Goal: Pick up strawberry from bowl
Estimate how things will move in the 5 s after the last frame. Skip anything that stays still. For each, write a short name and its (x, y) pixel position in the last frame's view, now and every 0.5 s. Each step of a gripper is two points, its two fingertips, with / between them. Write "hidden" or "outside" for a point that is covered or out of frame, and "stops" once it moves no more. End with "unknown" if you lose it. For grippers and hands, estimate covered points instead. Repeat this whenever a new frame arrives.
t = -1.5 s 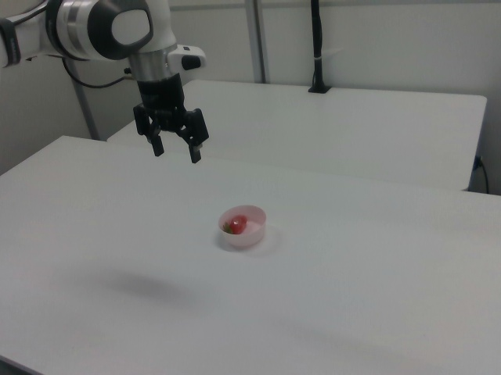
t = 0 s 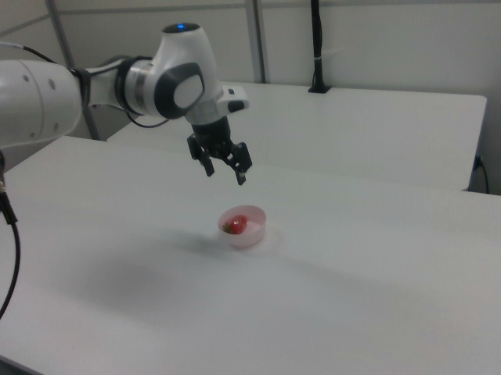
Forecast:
red strawberry: (236, 225) (236, 225) (236, 225) (237, 225) (238, 224) (241, 223) (245, 222) (247, 224) (248, 228) (249, 232) (248, 233)
gripper: (242, 183)/(213, 175) (250, 205)/(229, 197) (250, 217)/(230, 209) (248, 225)/(228, 217) (252, 226)/(233, 217) (251, 226)/(237, 218) (251, 220)/(238, 213) (254, 212)/(241, 205) (258, 219)/(244, 212) (261, 231)/(244, 225) (259, 238)/(241, 233)

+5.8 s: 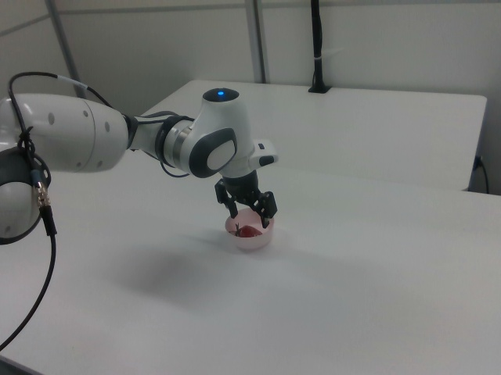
red strawberry: (247, 233) (247, 233) (246, 233) (245, 233) (245, 233) (244, 235) (244, 237) (244, 236) (246, 222) (249, 204) (262, 193)
gripper: (266, 226)/(237, 217) (263, 227)/(233, 218) (260, 237)/(237, 231) (256, 240)/(240, 236) (257, 233)/(242, 229) (260, 232)/(239, 227) (259, 240)/(228, 231) (254, 242)/(235, 237) (251, 240)/(239, 237) (252, 218)/(240, 215) (266, 191)/(253, 187)

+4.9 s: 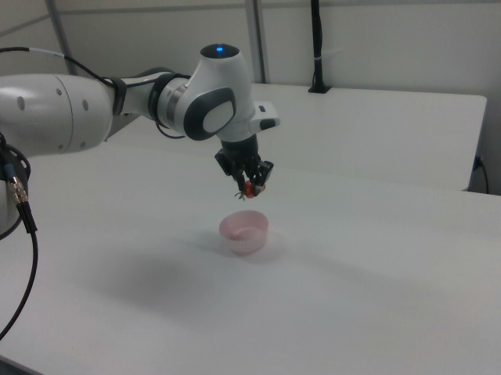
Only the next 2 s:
red strawberry: (251, 189) (307, 207) (317, 213) stops
gripper: (258, 193)/(245, 189) (309, 205)/(296, 200) (333, 227)/(316, 220) (319, 187)/(289, 174) (228, 167)/(195, 159)

